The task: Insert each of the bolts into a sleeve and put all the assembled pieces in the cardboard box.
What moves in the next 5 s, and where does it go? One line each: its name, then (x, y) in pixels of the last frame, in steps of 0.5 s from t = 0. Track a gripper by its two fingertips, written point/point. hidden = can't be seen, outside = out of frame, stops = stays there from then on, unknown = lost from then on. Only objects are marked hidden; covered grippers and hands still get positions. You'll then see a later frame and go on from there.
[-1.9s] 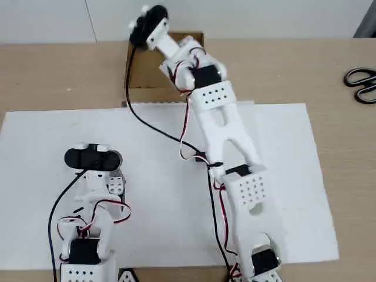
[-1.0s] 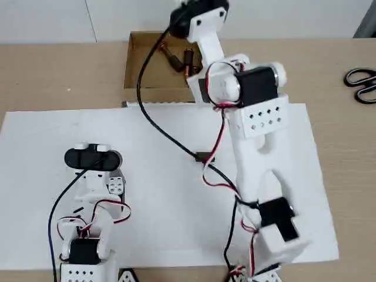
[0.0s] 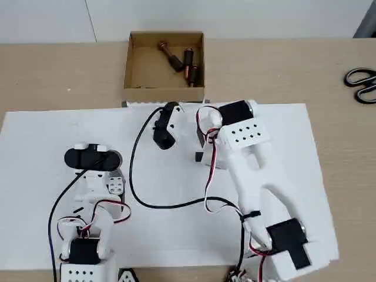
left gripper: (107, 155)/(113, 155) (107, 155)/(113, 155) (107, 155)/(113, 155) (107, 155)/(113, 155) (98, 149)/(104, 149) (87, 143)/(92, 146) (94, 152)/(98, 161) (100, 159)/(101, 174) (102, 158)/(103, 173) (100, 148)/(100, 166) (102, 166)/(103, 183)
right gripper: (206, 163)/(210, 144) (205, 166)/(207, 149) (205, 162)/(206, 150) (209, 151)/(212, 140) (258, 145)/(266, 138) (297, 158)/(308, 155) (301, 173)/(312, 170) (303, 172)/(313, 170) stops

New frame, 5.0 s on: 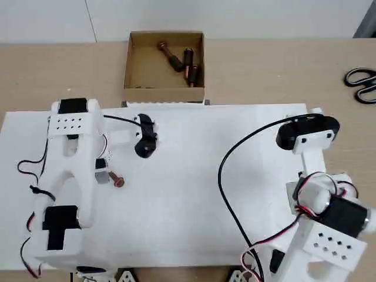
brown bolt: (114, 177) (114, 177) (116, 177) (118, 176) (120, 171) (132, 150) (141, 111) (131, 121) (129, 143) (140, 150) (154, 154)
left gripper: (102, 166)/(103, 183) (104, 168)/(105, 184) (108, 170)/(108, 183) (113, 172)/(112, 183) (117, 167)/(116, 177) (128, 147)/(127, 155) (135, 111)/(141, 117) (126, 122)/(135, 124) (123, 141)/(134, 141) (132, 146)/(144, 144) (144, 148)/(156, 145)
right gripper: (304, 170)/(314, 168) (300, 173)/(311, 171) (300, 173)/(311, 171) (300, 173)/(311, 171) (300, 173)/(311, 171) (303, 173)/(313, 170) (294, 173)/(304, 171) (283, 168)/(294, 165) (245, 164)/(255, 161) (220, 169)/(230, 164) (200, 176)/(210, 170)

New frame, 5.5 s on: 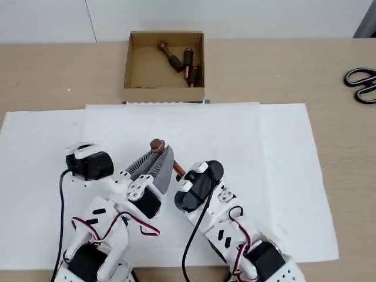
black sleeve: (184, 180) (184, 178) hidden (181, 180) (184, 179) (237, 149) (248, 94) (237, 45) hidden hidden hidden
brown bolt: (168, 157) (170, 160) (176, 171) (179, 175) (182, 176) (236, 145) (250, 86) hidden hidden hidden hidden
left gripper: (156, 149)/(169, 146) (159, 151)/(172, 148) (168, 167)/(181, 166) (165, 170)/(182, 175) (136, 157)/(162, 163) (106, 159)/(112, 160) (112, 160)/(117, 160) stops
right gripper: (180, 183)/(189, 176) (180, 182)/(189, 175) (178, 184)/(186, 176) (178, 184)/(187, 177) (180, 183)/(189, 176) (230, 151)/(242, 147) (240, 94)/(253, 92) (230, 40)/(243, 39) (204, 39)/(216, 35) (183, 42)/(194, 36) (166, 49)/(177, 39)

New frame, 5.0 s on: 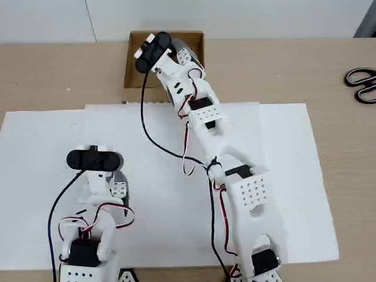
right gripper: (166, 49)/(177, 39) (164, 46)/(177, 38) (199, 55)/(210, 49) (243, 73)/(254, 70) (265, 98)/(276, 97) (256, 127)/(265, 126) (248, 144)/(255, 143) (245, 152)/(251, 150) (246, 157)/(252, 156) (250, 162)/(256, 161) (251, 163)/(257, 162)

